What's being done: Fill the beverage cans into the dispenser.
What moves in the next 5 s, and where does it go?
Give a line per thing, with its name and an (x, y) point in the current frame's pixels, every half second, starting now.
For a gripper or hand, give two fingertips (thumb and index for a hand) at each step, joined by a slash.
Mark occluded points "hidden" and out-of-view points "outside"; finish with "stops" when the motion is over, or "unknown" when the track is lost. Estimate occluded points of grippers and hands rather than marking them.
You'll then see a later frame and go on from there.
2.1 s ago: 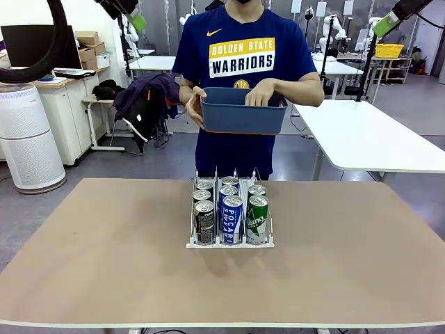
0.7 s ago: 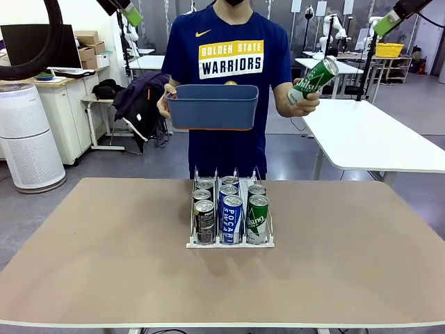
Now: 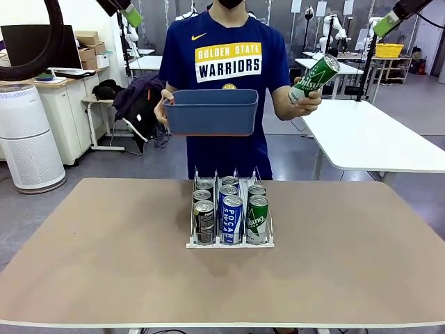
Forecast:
blue plastic bin: (211, 113) (217, 108) (220, 108) (223, 109) stops
hand on the left: (173, 98)/(167, 122) (179, 93)/(172, 116) (182, 94)/(176, 117) (185, 94)/(180, 118) stops
robot's right gripper: (376, 35)/(374, 34) (376, 35)/(374, 34) (376, 35)/(374, 34) (376, 35)/(374, 34) (376, 35)/(374, 34) (376, 35)/(374, 34) (371, 42)/(368, 41) (351, 63)/(344, 65) (335, 75)/(326, 77) (323, 78)/(312, 80) (320, 78)/(309, 79)

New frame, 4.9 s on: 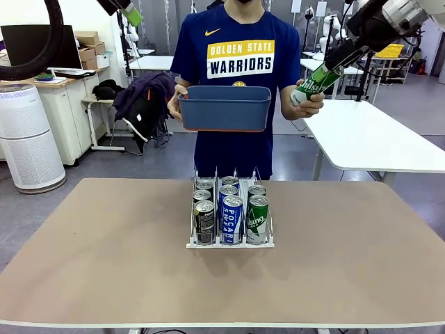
green Chilsung can: (317, 82) (316, 82) (316, 83) (316, 83) (316, 83) (316, 83) (316, 83) (316, 84) (316, 86) (317, 87) (323, 93)
blue plastic bin: (225, 109) (225, 109) (224, 109) (224, 108) (226, 108) (224, 108) (224, 108) (221, 110) (217, 113) (219, 113) (228, 110)
hand on the left: (187, 93)/(182, 118) (187, 93)/(182, 118) (186, 93)/(181, 118) (186, 93)/(181, 118) (188, 93)/(183, 117) (186, 93)/(181, 117) (186, 93)/(181, 118) (182, 94)/(177, 119) (178, 98)/(173, 123) (180, 99)/(176, 124) (189, 94)/(186, 120)
hand on the right: (298, 82)/(311, 98) (297, 82)/(310, 98) (296, 83)/(310, 98) (297, 83)/(310, 99) (298, 83)/(311, 98) (297, 83)/(310, 99) (297, 83)/(310, 99) (299, 81)/(317, 102) (307, 73)/(344, 118) (306, 81)/(340, 124) (286, 89)/(293, 123)
robot's right gripper: (320, 78)/(309, 79) (320, 78)/(309, 79) (317, 83)/(307, 84) (310, 84)/(308, 84) (314, 82)/(307, 83) (313, 82)/(306, 83) (314, 83)/(307, 83) (314, 83)/(307, 84) (314, 84)/(307, 84) (314, 84)/(307, 84) (320, 86)/(311, 87)

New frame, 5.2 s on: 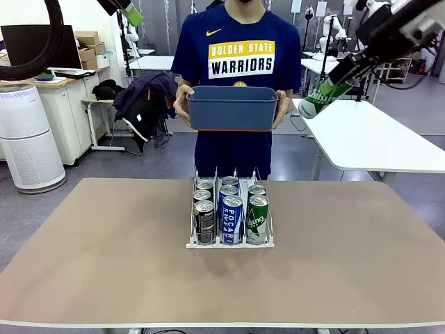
green Chilsung can: (325, 95) (332, 123) (338, 150) (335, 172) (313, 196) (295, 211) (285, 217) (276, 212) (268, 209) (264, 212) (261, 216)
green Chilsung can: (257, 220) (257, 220) (257, 220) (257, 220) (257, 220) (257, 220) (257, 220) (256, 219) (253, 212) (253, 210) (253, 209)
green Chilsung can: (256, 207) (256, 207) (256, 207) (256, 207) (256, 207) (256, 207) (256, 207) (256, 206) (255, 202) stops
robot's right gripper: (329, 94)/(318, 95) (342, 141)/(331, 144) (346, 158)/(335, 162) (342, 169)/(331, 173) (321, 189)/(305, 193) (291, 214)/(276, 220) (289, 217)/(274, 223) (278, 211)/(263, 217) (269, 206)/(256, 212) (262, 210)/(248, 215) (259, 217)/(247, 222)

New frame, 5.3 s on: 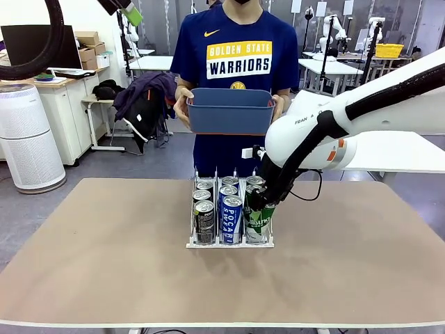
robot's right gripper: (260, 216)/(245, 222) (260, 196)/(241, 204) (266, 183)/(245, 192) (264, 186)/(244, 195) (264, 185)/(244, 195) (264, 185)/(244, 195) (276, 148)/(258, 157) (299, 96)/(286, 97) (312, 55)/(300, 51) (318, 23)/(303, 18) (316, 23)/(301, 19)

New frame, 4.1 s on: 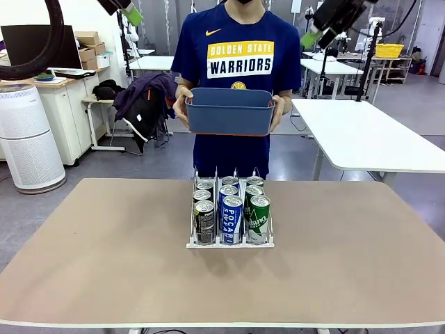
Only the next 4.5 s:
robot's right gripper: (315, 45)/(302, 41) (316, 22)/(301, 17) (316, 23)/(301, 18) (317, 15)/(302, 10) stops

